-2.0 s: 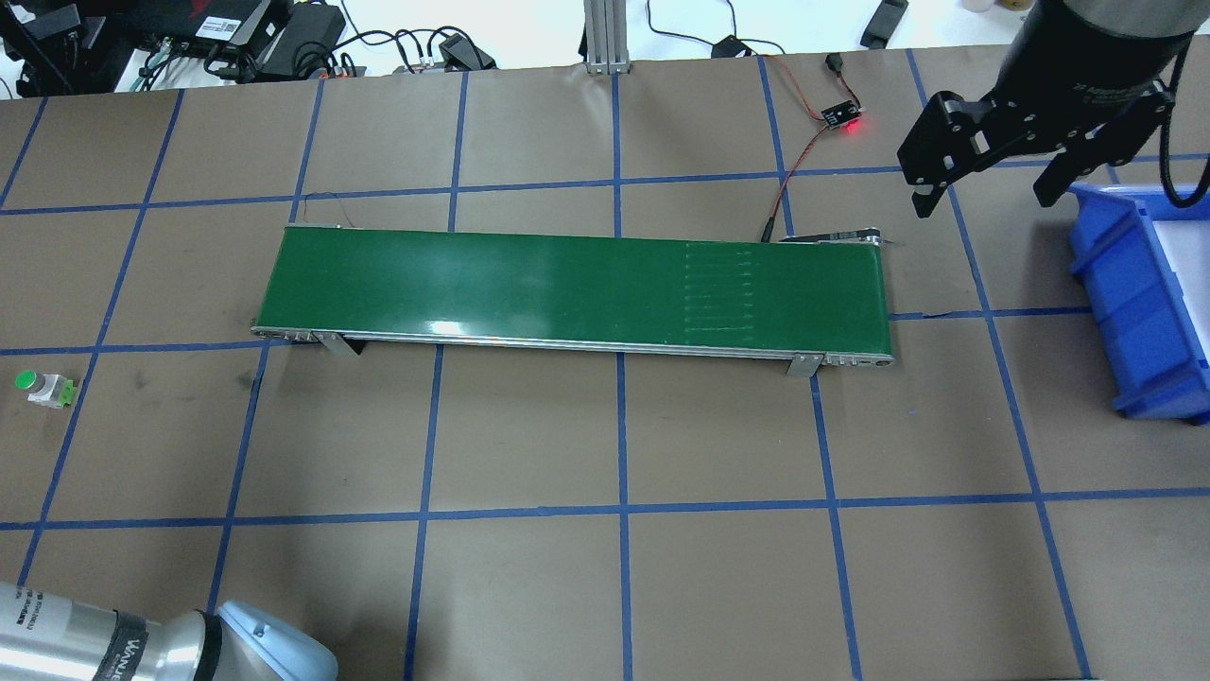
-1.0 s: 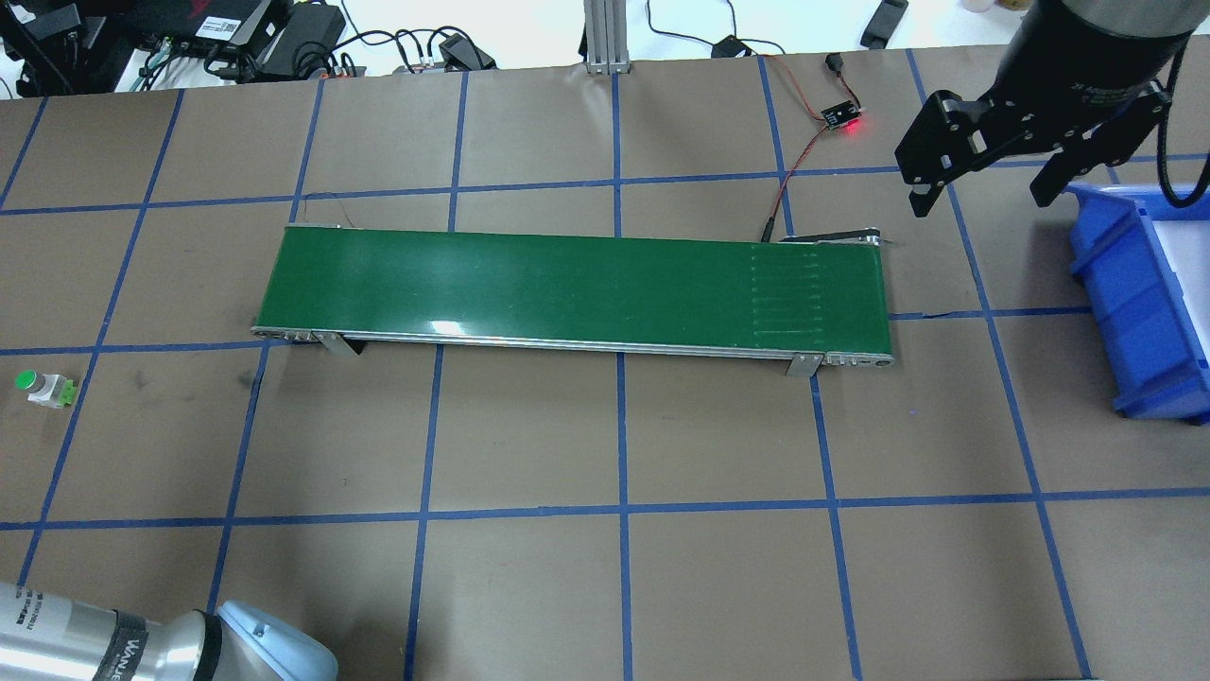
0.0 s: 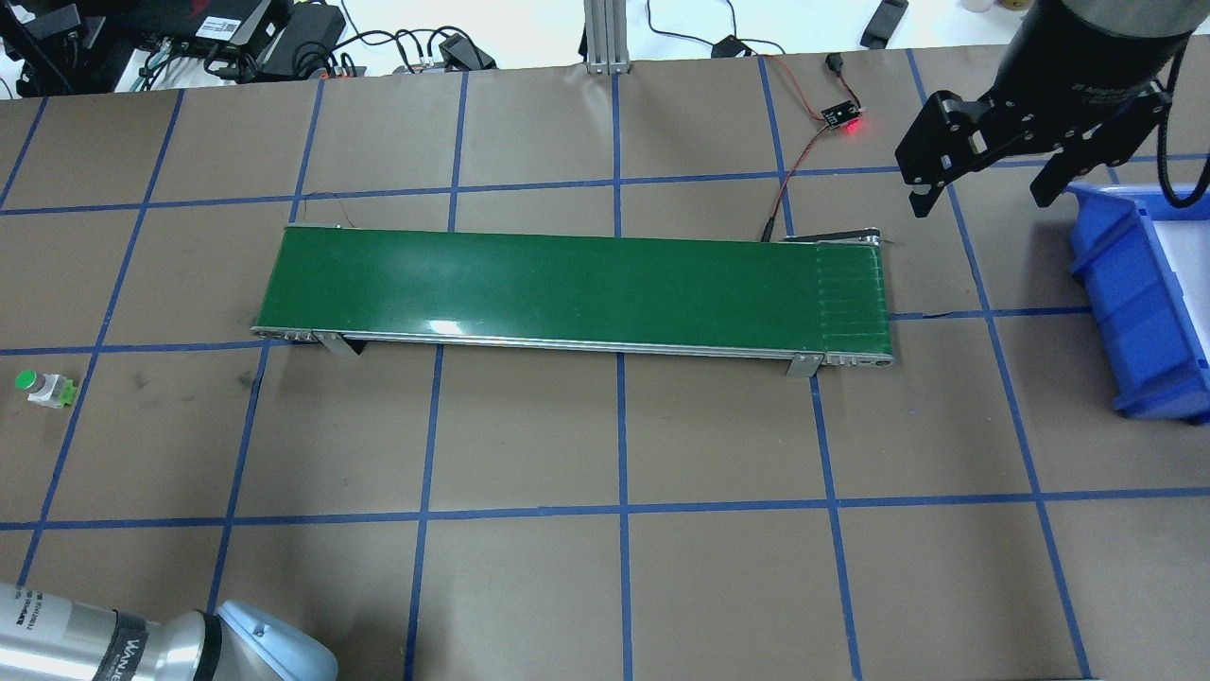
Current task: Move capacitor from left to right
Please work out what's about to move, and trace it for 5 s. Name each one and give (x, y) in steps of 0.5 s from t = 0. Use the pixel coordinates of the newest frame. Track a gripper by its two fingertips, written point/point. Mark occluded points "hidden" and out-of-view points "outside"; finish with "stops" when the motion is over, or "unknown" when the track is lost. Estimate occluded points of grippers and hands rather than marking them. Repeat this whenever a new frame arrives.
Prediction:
dark cylindrical capacitor: hidden hidden hidden hidden hidden hidden (170, 225) (221, 245) (266, 263) (284, 261) (298, 263)
robot's left gripper: outside outside outside outside outside outside (128, 224)/(154, 224) (219, 238)/(244, 238) (261, 259)/(285, 258) (281, 257)/(304, 257) (290, 260)/(313, 260)

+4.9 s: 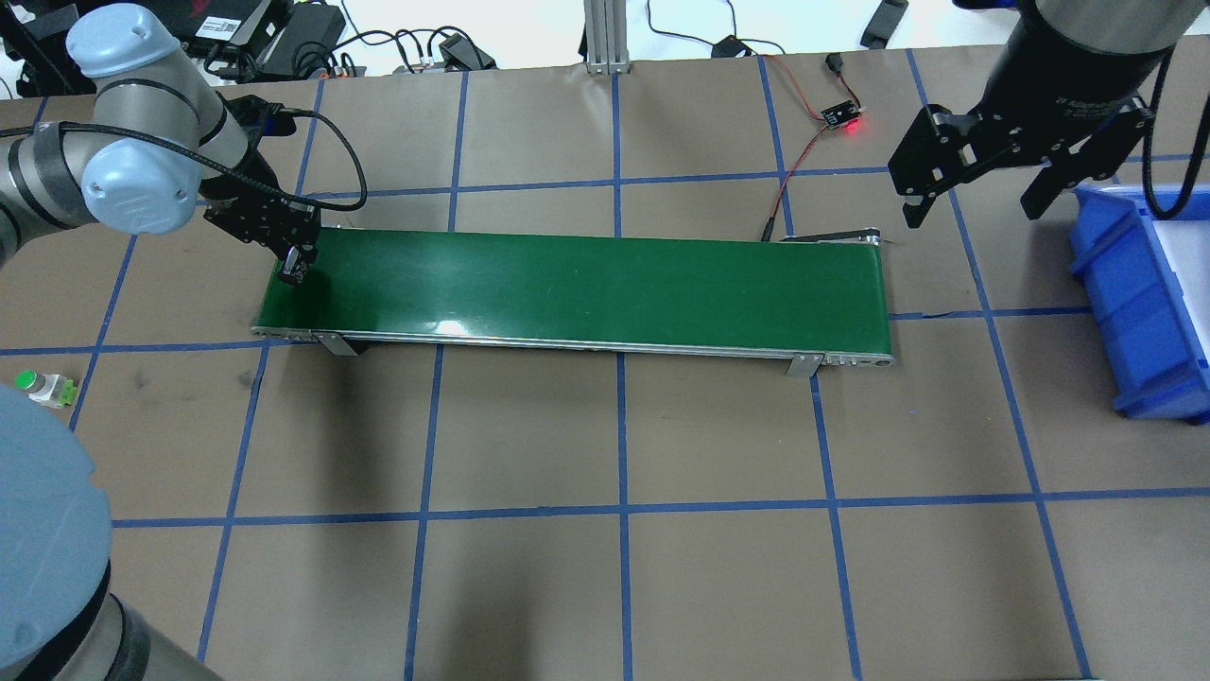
dark cylindrical capacitor: (295, 263) (312, 263) (330, 263) (354, 264) (390, 265) (420, 265) (451, 266) (484, 268) (518, 269) (554, 271) (587, 272)
robot's left gripper: (289, 259)/(312, 259) (298, 260)/(321, 260) (301, 242)/(346, 240) (303, 238)/(369, 227) (241, 240)/(325, 229) (232, 229)/(328, 222) (250, 225)/(348, 218) (244, 213)/(343, 208) (224, 186)/(326, 187) (223, 166)/(325, 169) (207, 142)/(314, 146)
robot's right gripper: (913, 218)/(1021, 211) (916, 219)/(1024, 210) (907, 204)/(1012, 196) (885, 204)/(984, 199) (828, 228)/(911, 228) (793, 247)/(863, 256) (796, 248)/(860, 263) (795, 247)/(859, 263) (783, 247)/(844, 264) (786, 249)/(847, 264) (789, 261)/(851, 275)

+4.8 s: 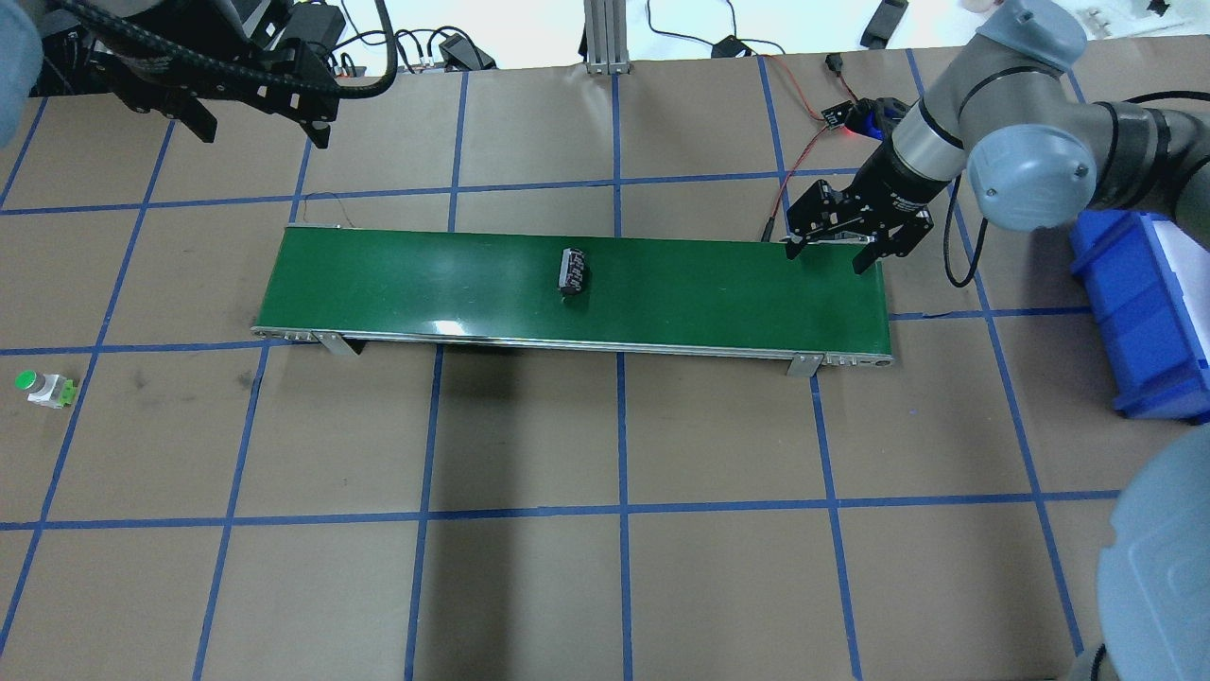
dark cylindrical capacitor: (573, 272) (605, 272) (639, 273) (676, 275) (709, 277) (745, 279) (780, 281) (810, 278) (879, 272) (1009, 270) (1139, 268)
robot's left gripper: (216, 134)/(321, 139) (207, 161)/(314, 164) (199, 173)/(306, 180) (209, 167)/(315, 171) (229, 167)/(330, 169) (221, 160)/(325, 162) (238, 166)/(339, 165) (261, 167)/(359, 163) (266, 173)/(363, 168) (256, 181)/(356, 177) (255, 181)/(355, 176)
robot's right gripper: (790, 255)/(851, 269) (789, 264)/(850, 278) (788, 263)/(849, 279) (786, 263)/(847, 278) (783, 261)/(845, 278) (769, 261)/(833, 278) (758, 276)/(819, 289) (789, 295)/(828, 300) (845, 267)/(871, 267) (1050, 221)/(1076, 214) outside

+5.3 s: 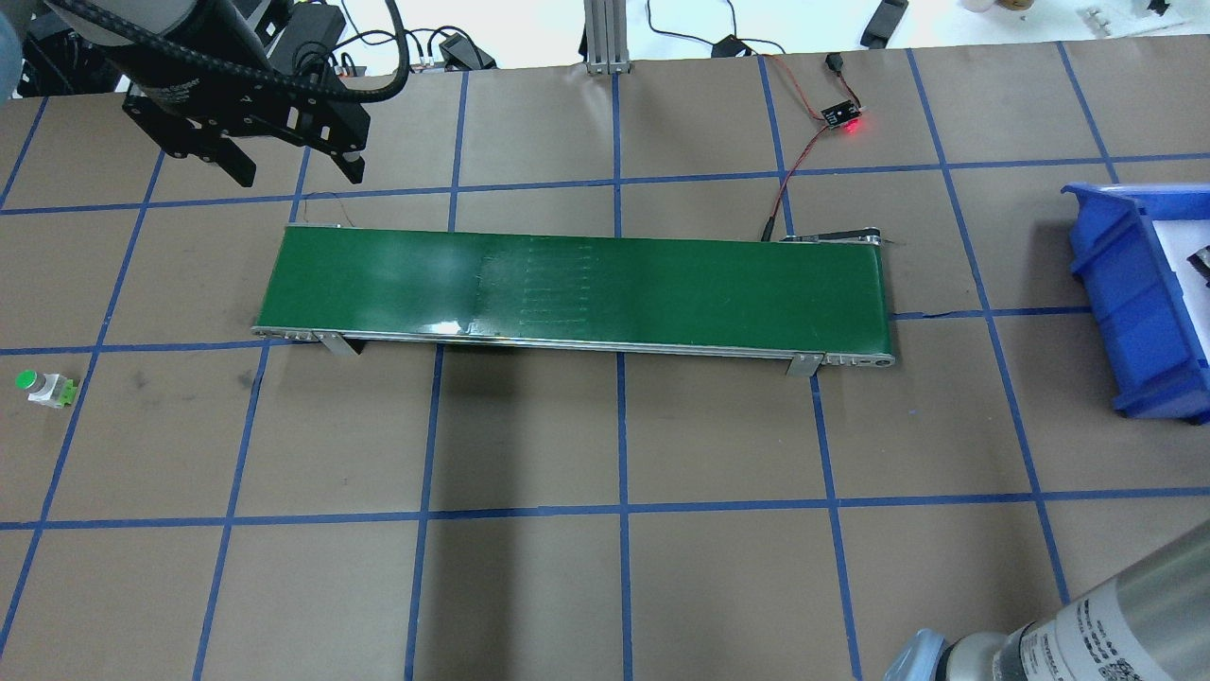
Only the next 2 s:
dark cylindrical capacitor: (1208, 267) (1204, 281) (1200, 295) stops
robot's left gripper: (255, 179)/(355, 175) (244, 176)/(347, 172) (239, 183)/(343, 179) (227, 210)/(332, 207) (172, 199)/(286, 203)
robot's right gripper: outside outside (1188, 217)/outside (1005, 203)/(1100, 175) (813, 250)/(919, 228)

